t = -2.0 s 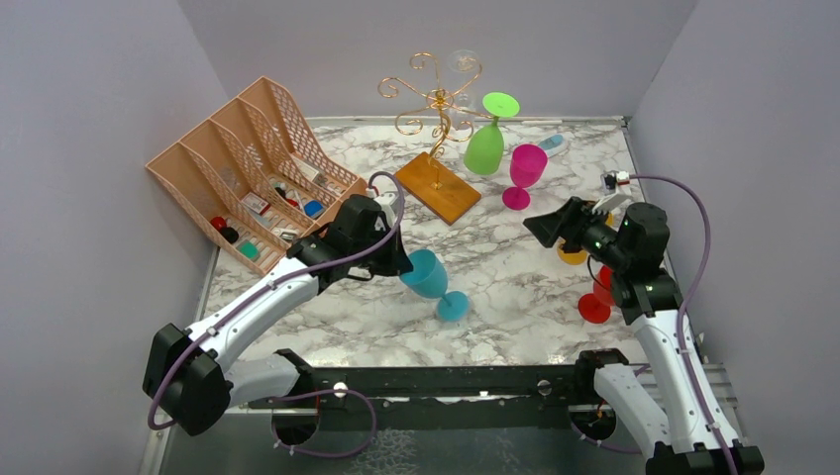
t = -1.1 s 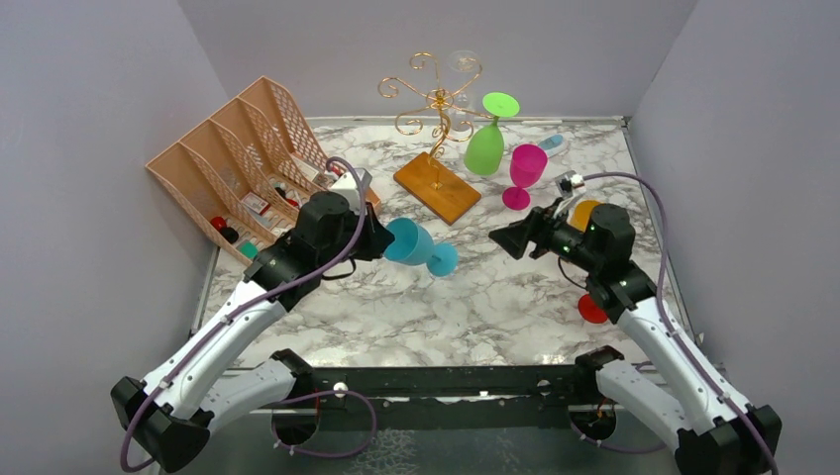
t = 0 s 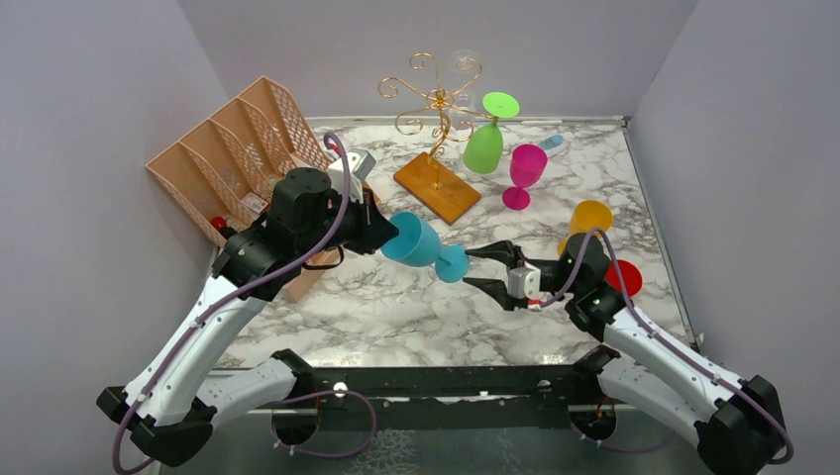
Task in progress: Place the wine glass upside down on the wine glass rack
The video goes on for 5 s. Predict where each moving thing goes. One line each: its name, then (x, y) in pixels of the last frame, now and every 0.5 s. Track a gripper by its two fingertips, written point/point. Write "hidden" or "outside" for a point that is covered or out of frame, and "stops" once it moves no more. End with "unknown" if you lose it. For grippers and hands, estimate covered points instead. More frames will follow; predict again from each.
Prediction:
blue wine glass: (420, 244) (422, 246) (424, 248) (429, 241) (433, 235) (437, 234) (441, 233) (452, 213) (467, 188) (479, 168) (478, 160)
robot's left gripper: (398, 230)/(398, 230) (401, 232)/(401, 232) (403, 233)/(403, 233) (399, 234)/(400, 234) (357, 210)/(392, 217) (328, 214)/(371, 219) (319, 233)/(361, 236) (312, 228)/(355, 230) stops
robot's right gripper: (463, 279)/(464, 253) (461, 278)/(461, 266) (460, 278)/(461, 263) (459, 275)/(459, 273) (455, 283)/(455, 282) (451, 271)/(451, 270) (449, 246)/(450, 246) (459, 199)/(459, 199) (474, 161)/(474, 162) (488, 142)/(488, 143) (486, 134)/(486, 135)

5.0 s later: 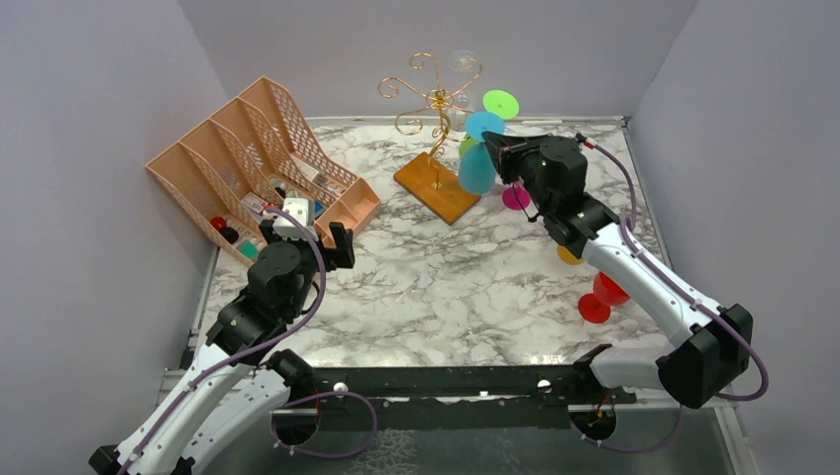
blue wine glass: (478, 160) (479, 143) (470, 136) (464, 135) (457, 139) (454, 142) (456, 147) (459, 149) (460, 150) (462, 152) (468, 154)
robot's right gripper: (486, 133)/(486, 135) (488, 118)/(488, 119) (480, 111)/(480, 112) (471, 110)/(471, 111) (461, 115)/(461, 116) (455, 119)/(456, 120) (457, 126)/(458, 126) (460, 128)/(461, 129) (462, 129)/(462, 130) (460, 134)/(461, 134) (468, 135)/(469, 135)

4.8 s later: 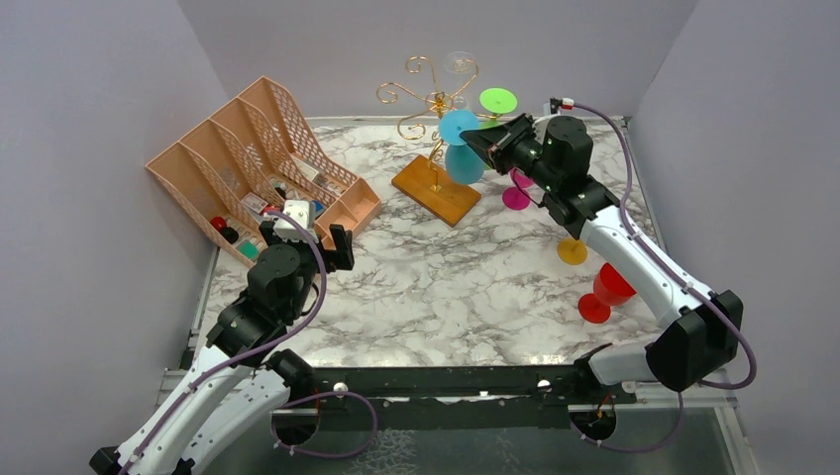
pink wine glass: (525, 172) (525, 172) (525, 172) (525, 172) (525, 172) (525, 172) (523, 174) (522, 178) (532, 183) (526, 208) (496, 247)
robot's left gripper: (306, 228)/(350, 231) (306, 228)/(350, 231) (307, 228)/(351, 231) (307, 228)/(351, 231) (308, 228)/(352, 232) (308, 228)/(352, 232) (308, 229)/(352, 232) (309, 228)/(352, 232) (308, 228)/(352, 232) (322, 220)/(364, 233) (356, 227)/(386, 263)
robot's right gripper: (464, 134)/(465, 134) (474, 133)/(475, 135) (480, 135)/(482, 141) (509, 139)/(518, 147) (531, 140)/(545, 147) (544, 161)/(555, 167) (541, 167)/(547, 170) (546, 172)/(547, 172) (561, 174)/(562, 175) (560, 198)/(561, 198) (519, 240)/(520, 240)

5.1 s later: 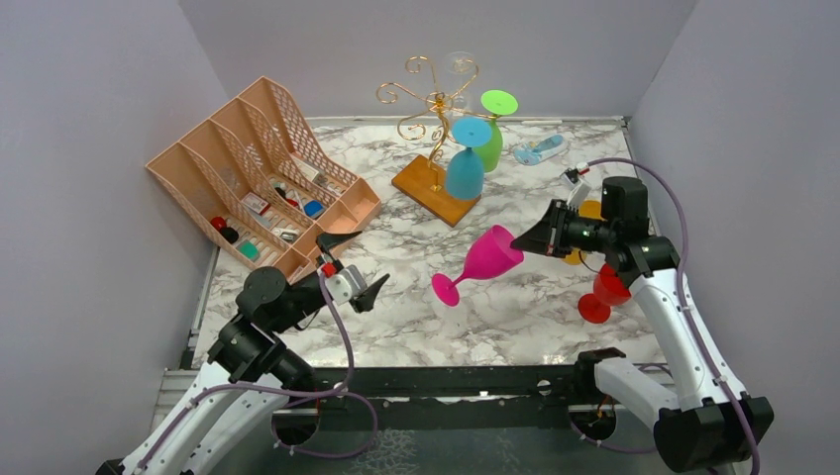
pink wine glass: (486, 258) (471, 252) (466, 249) (461, 247) (459, 248) (444, 241) (405, 215) (365, 176) (372, 174) (405, 181) (421, 175)
robot's left gripper: (365, 232)/(390, 274) (395, 249)/(403, 291) (411, 261)/(413, 291) (416, 272)/(416, 289) (420, 283)/(419, 286) (414, 284)/(414, 286) (399, 276)/(400, 277) (383, 219)/(383, 220) (390, 195)/(390, 195) (417, 181)/(417, 181) (428, 164)/(428, 163)
robot's right gripper: (512, 243)/(513, 243) (497, 235)/(498, 235) (488, 226)/(488, 226) (484, 226)/(484, 226) (482, 227)/(482, 227) (485, 217)/(493, 220) (490, 210)/(505, 210) (502, 207)/(525, 201) (509, 208)/(532, 200) (512, 210)/(535, 201) (518, 214)/(542, 203)

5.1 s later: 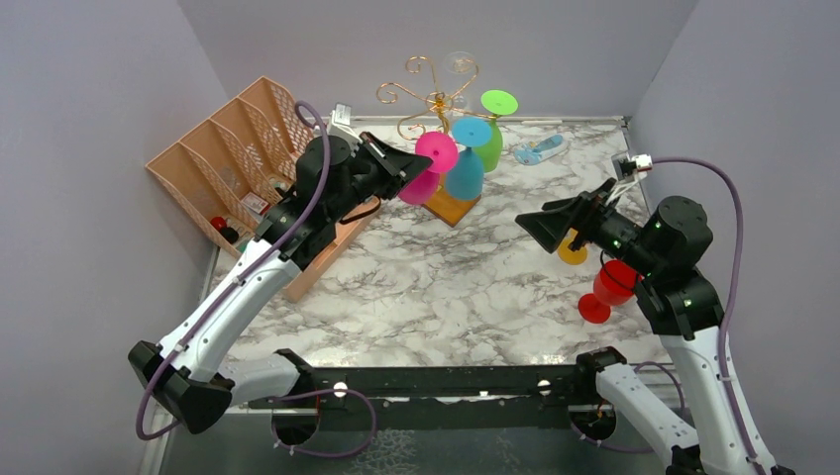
pink wine glass: (424, 173) (425, 164) (429, 154) (424, 147) (415, 139) (407, 144) (402, 148) (398, 149) (401, 155) (417, 160) (414, 160)
robot's left gripper: (428, 158)/(428, 158) (418, 137)/(418, 137) (426, 132)/(426, 132) (422, 127)/(422, 127) (412, 120)/(412, 120) (407, 126)/(407, 126) (401, 126)/(401, 126) (396, 129)/(396, 129) (394, 138)/(395, 137) (394, 148)/(396, 142) (371, 166)/(387, 139)

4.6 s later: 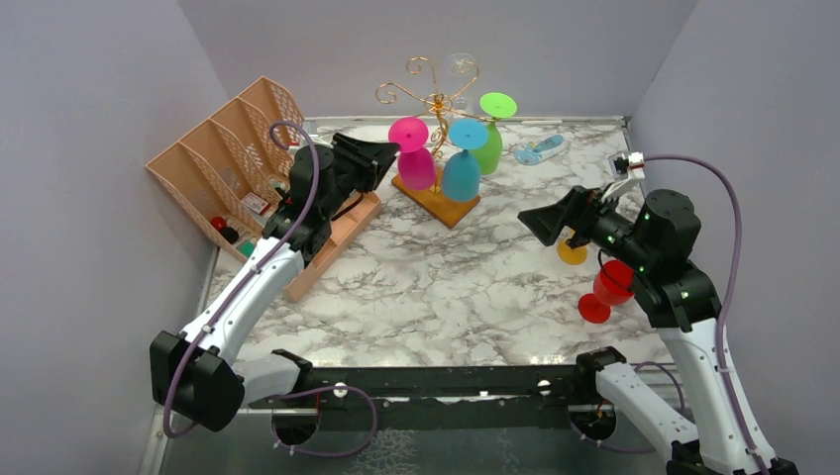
yellow wine glass: (585, 227) (585, 227) (585, 227) (585, 227) (585, 227) (585, 227) (575, 227) (555, 229) (524, 236) (494, 243) (474, 246)
robot's left gripper: (393, 153)/(396, 143) (359, 168)/(379, 143) (325, 208)/(363, 206) (321, 221)/(361, 227) (319, 222)/(359, 229) (320, 223)/(360, 230) (322, 224)/(361, 231) (321, 221)/(360, 230) (335, 209)/(372, 238) (392, 231)/(403, 271) (409, 248)/(411, 280)
robot's right gripper: (522, 212)/(550, 208) (527, 207)/(560, 209) (548, 212)/(565, 214) (566, 209)/(583, 211) (565, 213)/(577, 214) (569, 216)/(575, 216) (569, 214)/(570, 214) (551, 215)/(552, 215) (514, 229)/(515, 229) (499, 236)/(499, 236) (497, 230)/(497, 230)

